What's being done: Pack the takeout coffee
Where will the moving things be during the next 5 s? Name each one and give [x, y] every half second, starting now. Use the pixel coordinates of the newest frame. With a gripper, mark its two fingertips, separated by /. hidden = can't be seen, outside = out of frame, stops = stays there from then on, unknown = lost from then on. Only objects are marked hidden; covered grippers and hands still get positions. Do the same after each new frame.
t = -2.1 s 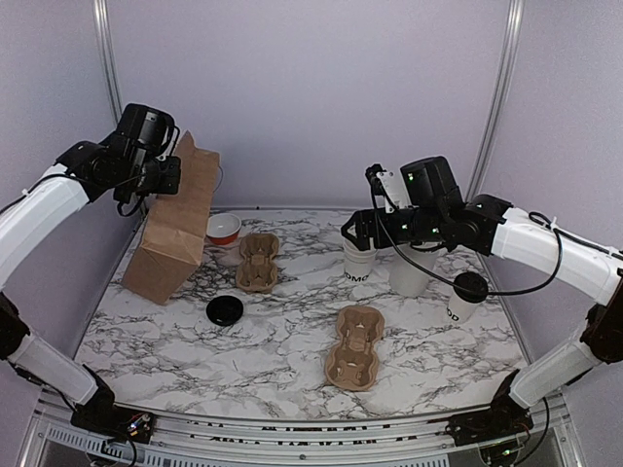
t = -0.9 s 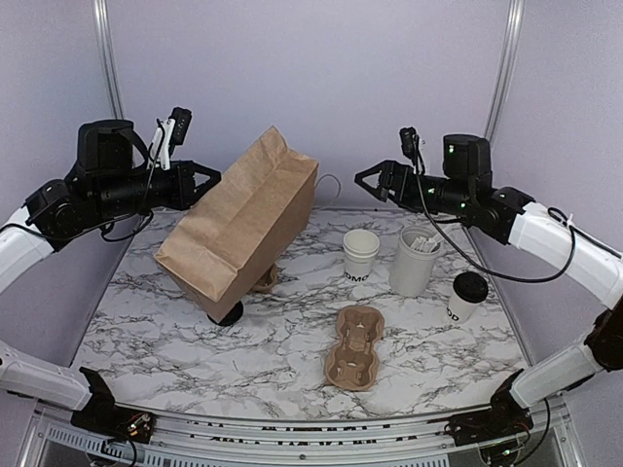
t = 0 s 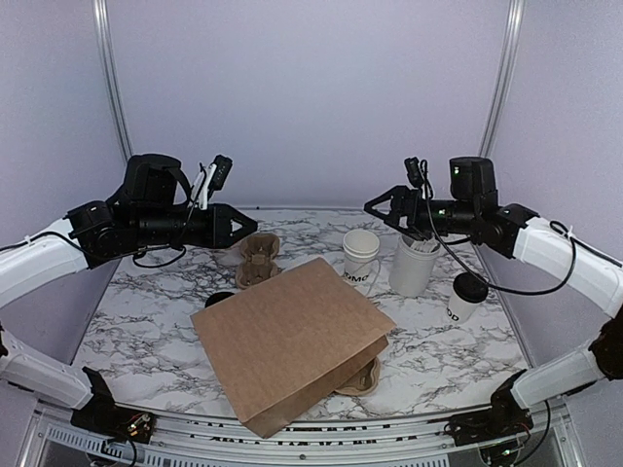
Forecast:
brown paper bag: [290, 342] [290, 342] [290, 342] [291, 332] [292, 325] [294, 321] [275, 318] [252, 315] stops
robot's left gripper: [251, 227]/[256, 227] [236, 249]/[242, 249] [214, 297]/[220, 296] [208, 322]/[211, 322] [212, 336]/[214, 336] [218, 345]/[221, 345] [223, 347]/[226, 347] [220, 334]/[223, 334] [218, 315]/[221, 315] [205, 287]/[215, 285] [192, 255]/[208, 250]
robot's right gripper: [365, 208]/[383, 220] [371, 260]/[390, 265] [365, 268]/[366, 269] [354, 245]/[355, 245] [334, 231]/[334, 231] [292, 234]/[293, 234] [226, 238]/[226, 238] [209, 239]/[210, 239] [210, 232]/[221, 228] [211, 249]/[249, 231] [219, 230]/[264, 210]

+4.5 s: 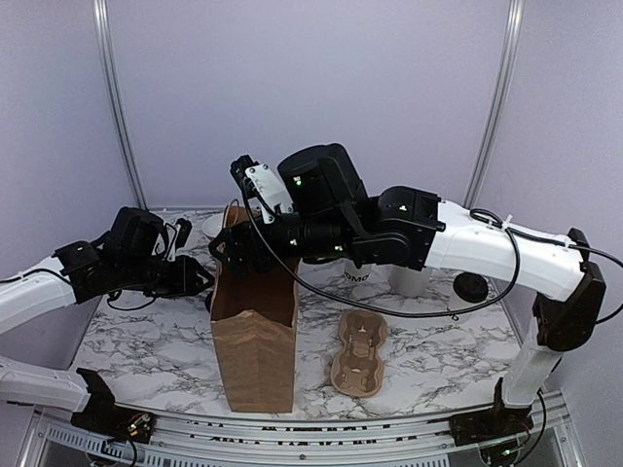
brown paper bag: [255, 312] [252, 311] [252, 311] [252, 311] [252, 311] [250, 306] [249, 302] [248, 298] [245, 290] stops
robot's left gripper: [203, 284]/[214, 282] [192, 253]/[208, 249] [180, 227]/[200, 217] [160, 206]/[174, 192] [185, 234]/[194, 229] [204, 209]/[204, 209] [210, 202]/[210, 202] [213, 197]/[213, 197] [213, 183]/[213, 183] stops
robot's right gripper: [211, 248]/[252, 230] [219, 230]/[264, 209] [266, 138]/[297, 131] [339, 198]/[366, 191] [349, 317]/[380, 296] [349, 331]/[377, 306] [348, 355]/[368, 329] [352, 367]/[367, 345] [339, 358]/[357, 339] [330, 345]/[351, 333] [337, 357]/[356, 338]

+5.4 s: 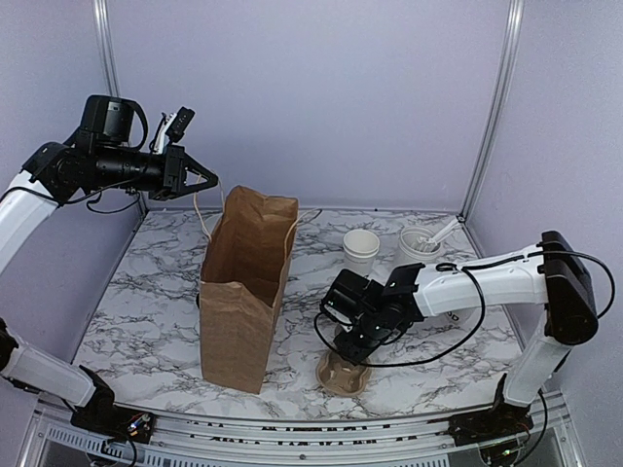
brown paper bag: [244, 288] [245, 288] [246, 288] [247, 288] [247, 282] [245, 283] [247, 285] [260, 292] [265, 296] stops
cardboard cup carrier: [349, 354] [347, 353] [345, 352] [343, 350] [347, 338] [361, 311] [376, 256] [373, 205] [327, 229] [300, 254] [301, 272]
robot's left gripper: [216, 181]/[216, 181] [216, 181]/[216, 181] [218, 184]/[218, 184] [220, 183]/[220, 183] [224, 171]/[224, 171] [221, 176]/[221, 176] [227, 181]/[227, 181] [251, 193]/[251, 193] [260, 193]/[260, 193] [262, 188]/[262, 188] [267, 188]/[267, 188]
robot's right gripper: [343, 356]/[357, 345] [337, 350]/[355, 343] [335, 356]/[355, 343] [337, 357]/[350, 348] [342, 342]/[352, 335] [357, 314]/[367, 309] [380, 249]/[392, 245] [391, 180]/[404, 177] [320, 207]/[331, 197] [300, 246]/[309, 233] [300, 266]/[307, 253]

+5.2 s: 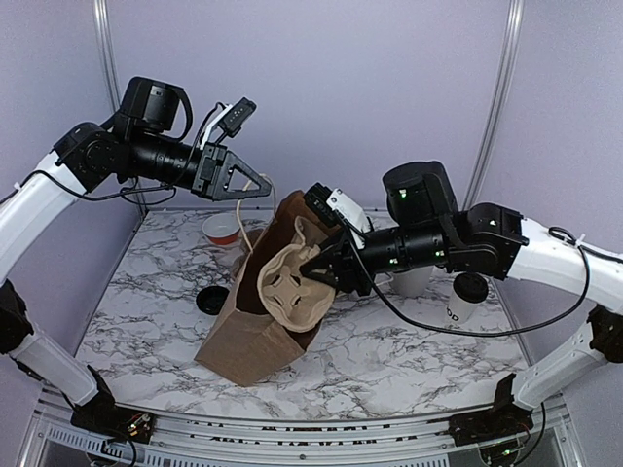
brown paper bag: [269, 294] [276, 293] [280, 294] [278, 297] [276, 299] [271, 297] [268, 296] [271, 298] [279, 304] [289, 305] [289, 305]
cardboard cup carrier: [301, 278] [310, 278] [313, 276] [304, 271] [295, 265] [283, 264] [277, 264] [279, 266] [283, 269] [292, 277] [292, 279]
robot's left gripper: [269, 191]/[269, 191] [275, 191]/[275, 191] [284, 188]/[284, 188] [280, 187]/[280, 187] [275, 184]/[275, 184] [254, 188]/[259, 182] [205, 187]/[217, 177] [210, 265]/[228, 261] [240, 300]/[257, 301] [247, 302]/[265, 302] [247, 301]/[265, 302]
robot's right gripper: [301, 271]/[309, 259] [315, 269]/[323, 257] [322, 272]/[331, 260] [320, 276]/[328, 264] [299, 257]/[309, 247] [283, 258]/[293, 247] [281, 258]/[291, 248] [278, 255]/[288, 245] [282, 256]/[291, 246] [297, 270]/[306, 259] [296, 271]/[306, 259]

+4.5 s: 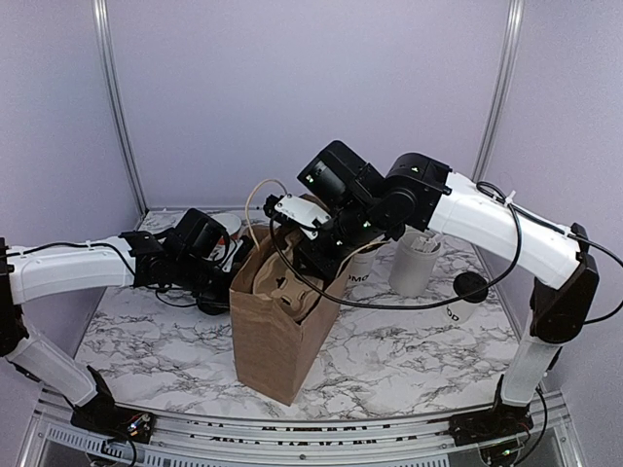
brown paper bag: [289, 305] [289, 305] [285, 305] [284, 304] [283, 303] [283, 303] [284, 302] [285, 302] [286, 301] [292, 301] [305, 299]
robot's left gripper: [247, 302]/[265, 303] [247, 301]/[265, 302] [247, 301]/[265, 302] [247, 301]/[265, 302] [247, 298]/[264, 299] [246, 291]/[264, 291] [228, 273]/[247, 272] [207, 321]/[224, 321] [216, 365]/[232, 368] [237, 379]/[253, 382] [268, 366]/[283, 368]
robot's right gripper: [296, 270]/[305, 259] [297, 271]/[306, 259] [290, 271]/[307, 251] [284, 262]/[307, 237] [273, 235]/[301, 210] [276, 200]/[312, 178] [303, 154]/[344, 142] [361, 171]/[396, 166] [383, 258]/[395, 256] [352, 344]/[360, 342] [325, 312]/[333, 312]

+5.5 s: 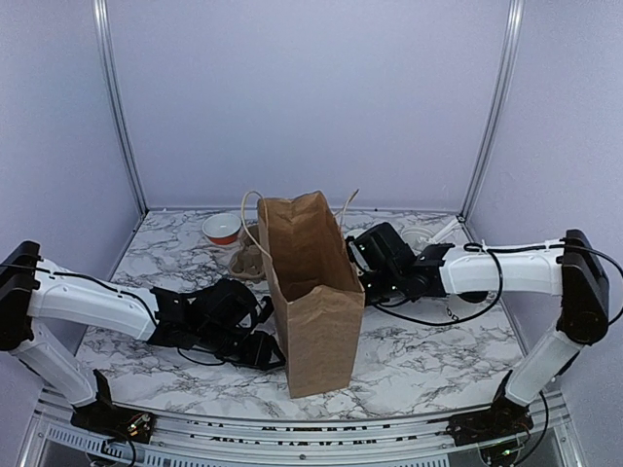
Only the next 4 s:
robot's left gripper: [270, 361]/[284, 363] [241, 321]/[256, 321] [213, 292]/[230, 289] [199, 281]/[219, 276] [195, 271]/[215, 267] stops
robot's right gripper: [336, 295]/[346, 294] [367, 274]/[380, 273] [433, 272]/[451, 275] [462, 273]/[499, 281] [460, 273]/[492, 280] [460, 278]/[490, 284] stops

